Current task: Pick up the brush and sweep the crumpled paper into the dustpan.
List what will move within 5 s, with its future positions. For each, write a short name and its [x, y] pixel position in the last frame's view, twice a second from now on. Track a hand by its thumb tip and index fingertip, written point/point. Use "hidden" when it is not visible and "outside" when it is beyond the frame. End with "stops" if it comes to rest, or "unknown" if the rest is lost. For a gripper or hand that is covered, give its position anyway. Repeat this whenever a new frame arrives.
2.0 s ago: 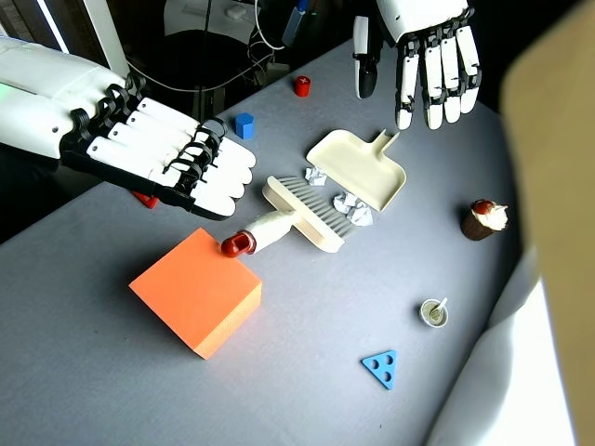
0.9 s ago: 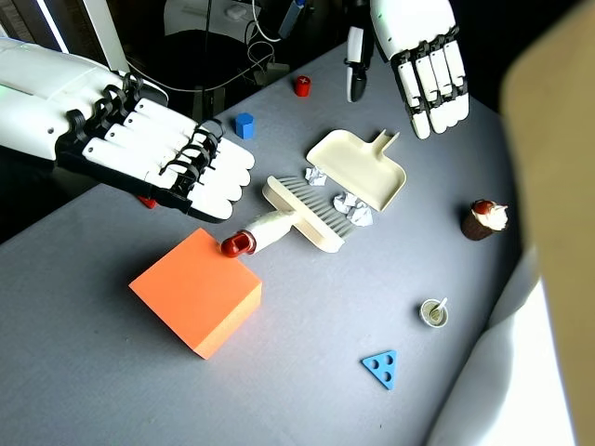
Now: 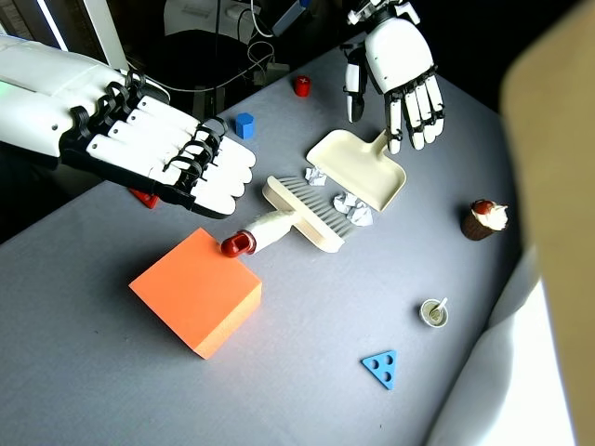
cream dustpan: [358, 168] [358, 168] [358, 168] [358, 168] [355, 166] [344, 158] [350, 161] [356, 167] [362, 173] [362, 179] [363, 179]
left robot hand: [165, 98]/[251, 158] [166, 98]/[252, 158] [166, 100]/[250, 161] [165, 99]/[251, 160] [166, 100]/[251, 161] [174, 108]/[256, 154] [191, 149]/[263, 146] [199, 168]/[275, 147] [208, 187]/[286, 149] [219, 206]/[297, 163] [239, 226]/[315, 187]
right robot hand: [353, 120]/[394, 151] [361, 124]/[401, 151] [355, 128]/[394, 155] [353, 132]/[388, 156] [361, 138]/[384, 151] [360, 132]/[378, 146] [367, 135]/[385, 149] [374, 139]/[392, 153] [381, 143]/[399, 157] [381, 149]/[397, 163] [382, 149]/[398, 163]

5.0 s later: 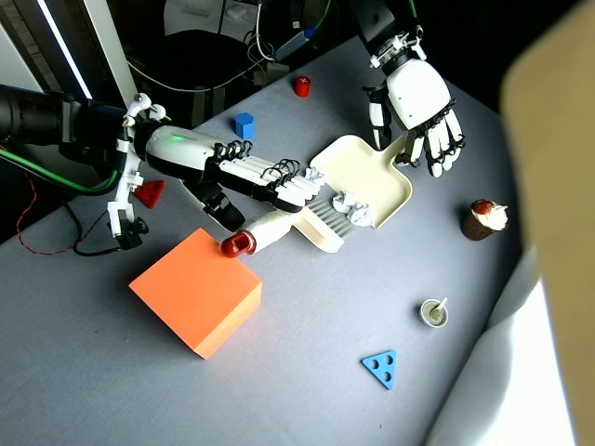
cream brush with red-tipped handle: [290, 218] [290, 218] [292, 222] [290, 221] [282, 216] [269, 228] [278, 212] [291, 202] [298, 200] [319, 189] [339, 176]
orange box: [197, 293] [197, 293] [197, 293] [199, 296] [200, 299] [193, 312] stops
left robot hand: [239, 226]/[315, 187] [244, 243]/[317, 213] [255, 259]/[329, 229] [263, 266]/[328, 237] [264, 268]/[304, 247] [254, 276]/[287, 253] [267, 261]/[303, 233] [280, 248]/[318, 221] [286, 246]/[330, 221] [314, 234]/[354, 211] [342, 222]/[374, 197]

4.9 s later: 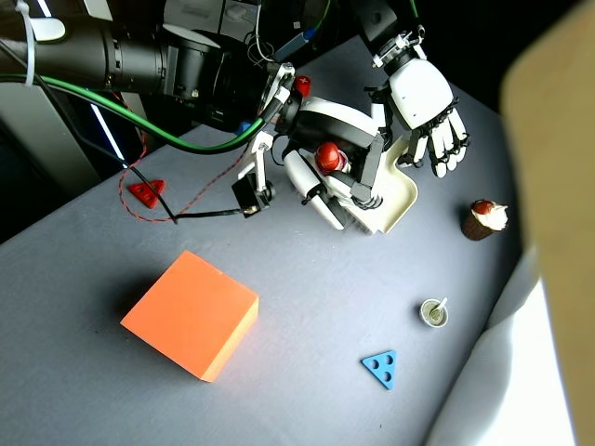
cream brush with red-tipped handle: [338, 180] [342, 161] [339, 152] [335, 164] [335, 185] [335, 191] [342, 185] [351, 177] [354, 171] [350, 170] [346, 169]
left robot hand: [341, 227]/[374, 203] [346, 203]/[377, 176] [345, 196]/[375, 164] [337, 212]/[372, 178] [332, 233]/[371, 205] [332, 238]/[369, 212] [342, 231]/[376, 205] [354, 223]/[385, 195] [361, 217]/[389, 188] [358, 216]/[386, 185] [356, 215]/[383, 183]

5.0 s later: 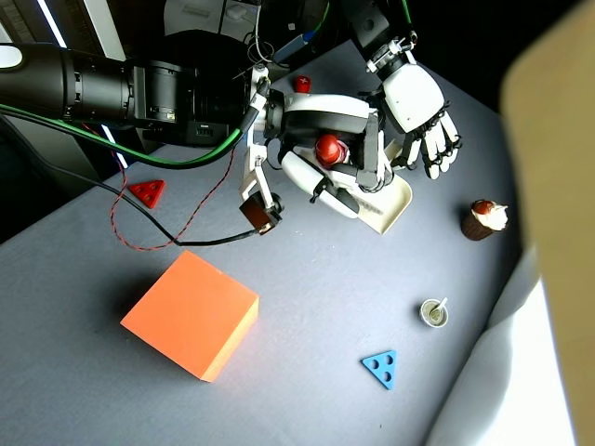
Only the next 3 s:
cream brush with red-tipped handle: [346, 169] [341, 166] [317, 170] [295, 176] [269, 189] [245, 216] [238, 235]
left robot hand: [356, 215]/[383, 183] [337, 230]/[376, 193] [317, 221]/[356, 184] [289, 218]/[334, 182] [238, 205]/[323, 185] [190, 186]/[312, 201] [175, 188]/[292, 226]
right robot hand: [377, 153]/[394, 164] [377, 153]/[394, 164] [373, 154]/[405, 174] [370, 155]/[414, 180] [377, 154]/[426, 180] [388, 146]/[441, 174] [391, 140]/[447, 170]

